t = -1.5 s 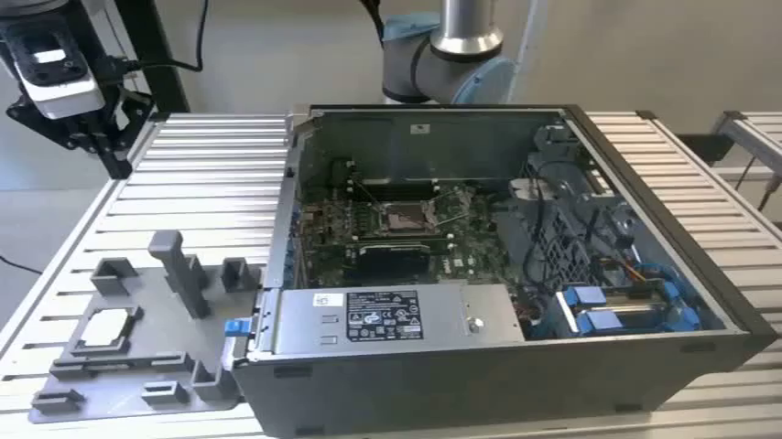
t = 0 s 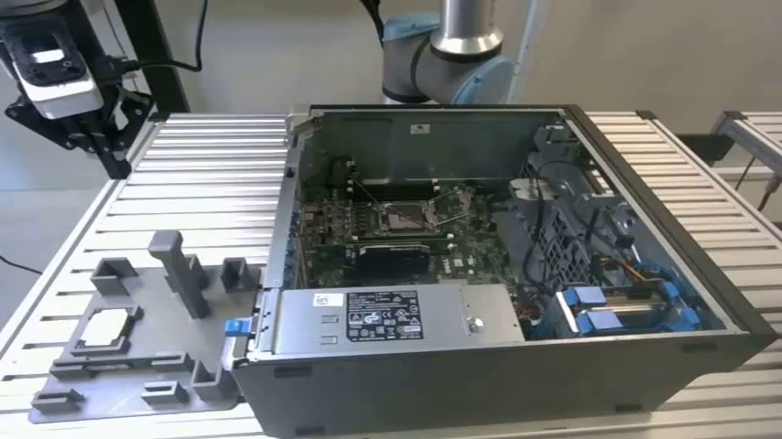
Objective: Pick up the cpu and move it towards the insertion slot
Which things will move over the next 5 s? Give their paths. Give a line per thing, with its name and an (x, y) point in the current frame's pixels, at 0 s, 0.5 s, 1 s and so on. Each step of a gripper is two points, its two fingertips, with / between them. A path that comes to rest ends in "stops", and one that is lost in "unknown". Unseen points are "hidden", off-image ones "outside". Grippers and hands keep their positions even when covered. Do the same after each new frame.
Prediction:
black two-finger gripper: (119, 177)/(125, 176) (108, 180)/(114, 179) (98, 183)/(104, 182) (88, 186)/(94, 185) (78, 191)/(84, 190) (69, 201)/(75, 200) (62, 210)/(68, 209) (58, 214)/(64, 213) (52, 217)/(63, 216) (45, 217)/(69, 216) (38, 217)/(75, 216)

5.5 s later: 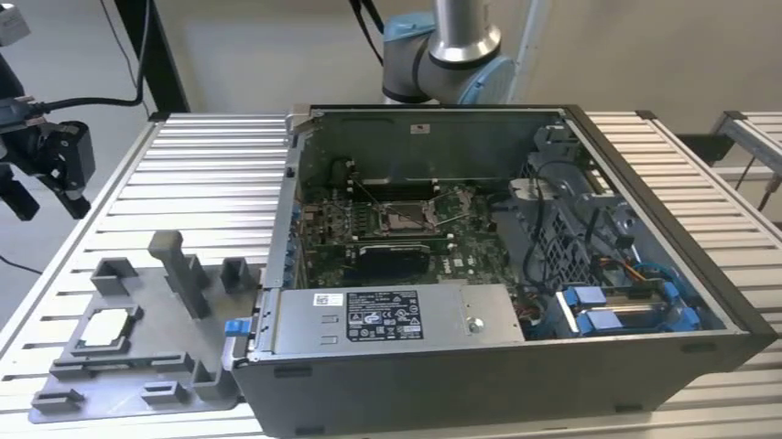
black two-finger gripper: (32, 217)/(79, 216) (30, 217)/(80, 216) (28, 217)/(82, 216) (27, 217)/(83, 216) (27, 218)/(84, 216) (29, 219)/(85, 218) (32, 223)/(87, 222) (37, 230)/(92, 229) (42, 235)/(95, 234) (45, 238)/(97, 237) (46, 241)/(99, 240)

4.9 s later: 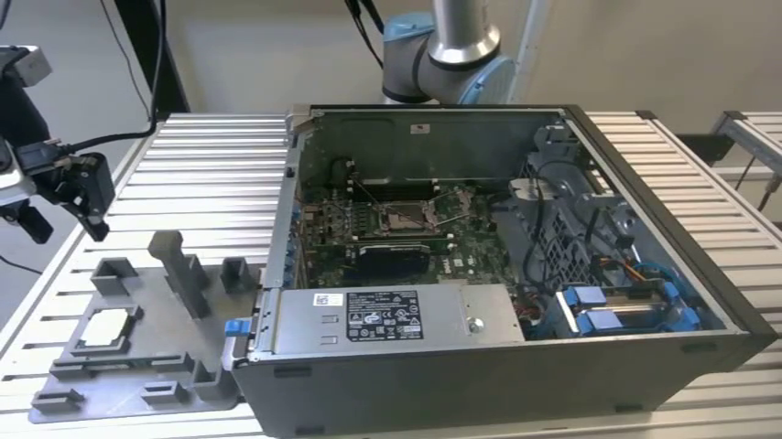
black two-finger gripper: (45, 240)/(99, 239) (48, 244)/(101, 243) (51, 247)/(102, 246) (52, 250)/(104, 249) (54, 252)/(105, 251) (56, 255)/(107, 254) (58, 258)/(109, 257) (60, 262)/(110, 261) (61, 266)/(112, 264) (62, 270)/(113, 268) (63, 273)/(114, 271)

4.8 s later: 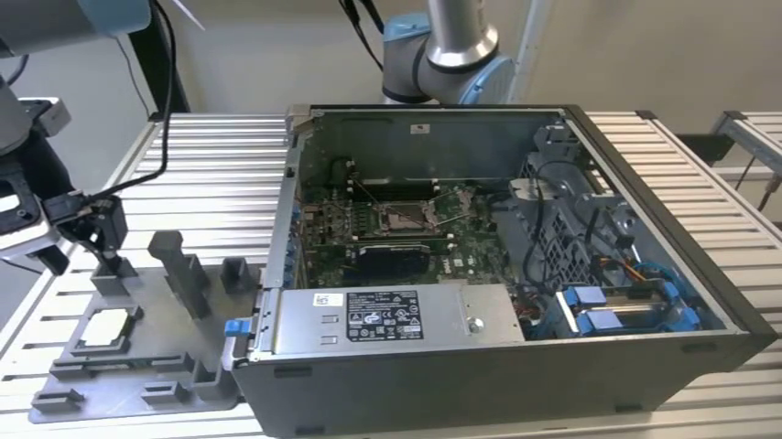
black two-finger gripper: (62, 272)/(114, 270) (64, 275)/(115, 273) (66, 278)/(116, 276) (67, 280)/(117, 278) (68, 284)/(118, 281) (70, 286)/(120, 284) (71, 288)/(121, 286) stops

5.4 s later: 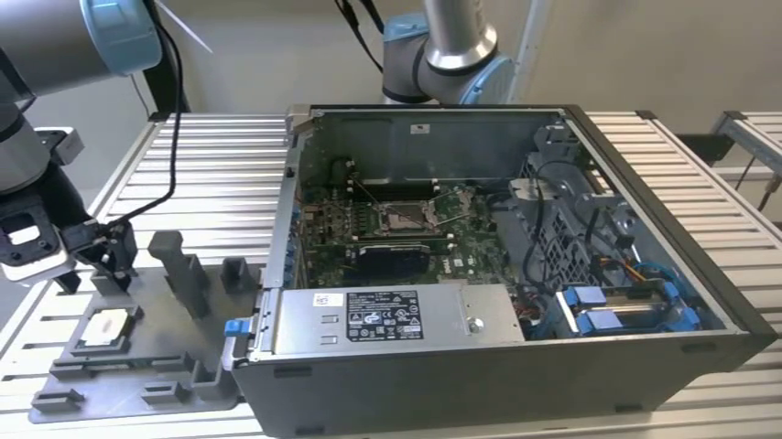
black two-finger gripper: (75, 291)/(125, 289) (75, 293)/(125, 291) (75, 296)/(124, 294) (74, 302)/(123, 300) (72, 307)/(121, 305) (70, 314)/(119, 312) (69, 319)/(119, 317) (70, 322)/(121, 319) (72, 325)/(122, 322) stops

